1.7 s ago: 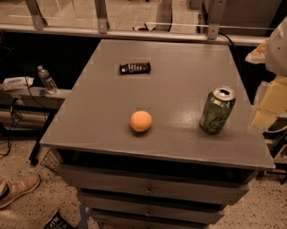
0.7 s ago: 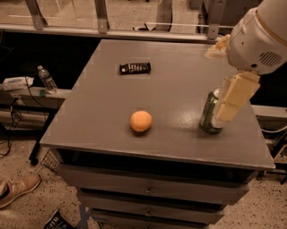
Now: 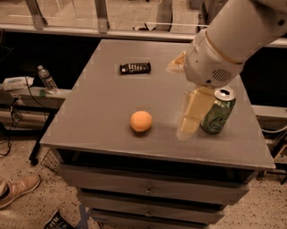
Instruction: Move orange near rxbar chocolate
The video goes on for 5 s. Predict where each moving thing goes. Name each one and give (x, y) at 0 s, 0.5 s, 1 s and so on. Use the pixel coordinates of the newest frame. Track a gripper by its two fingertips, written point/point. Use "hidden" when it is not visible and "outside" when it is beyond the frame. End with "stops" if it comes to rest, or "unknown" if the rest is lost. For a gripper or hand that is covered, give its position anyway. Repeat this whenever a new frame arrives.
orange: (141, 121) (141, 121) (141, 121) (141, 121) (141, 121) (141, 119) (143, 111) (145, 102) (146, 89) (155, 78) (163, 67)
robot gripper: (183, 136)/(168, 69) (170, 143)/(160, 81) (159, 147)/(151, 89) (149, 148)/(144, 94) (143, 145)/(139, 98) (140, 133)/(139, 107) (142, 123)/(141, 100) (144, 113)/(143, 91) (147, 100)/(145, 79) (154, 89)/(153, 68) (162, 77)/(161, 58)

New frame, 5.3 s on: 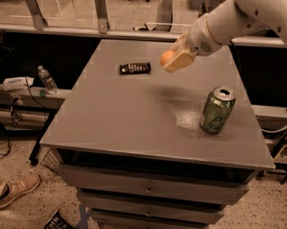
orange: (170, 59) (170, 60) (167, 64) (161, 65) (155, 67) (155, 67) (154, 67) (153, 67) (152, 74) (155, 74) (160, 77)
robot gripper: (167, 70)/(167, 52) (168, 70)/(168, 54) (165, 72)/(165, 57) (159, 73)/(160, 59) (154, 74)/(154, 60) (153, 74)/(154, 60) (152, 75)/(153, 61) (151, 76)/(153, 61) (152, 85)/(159, 52) (152, 84)/(160, 51) (155, 81)/(163, 47)

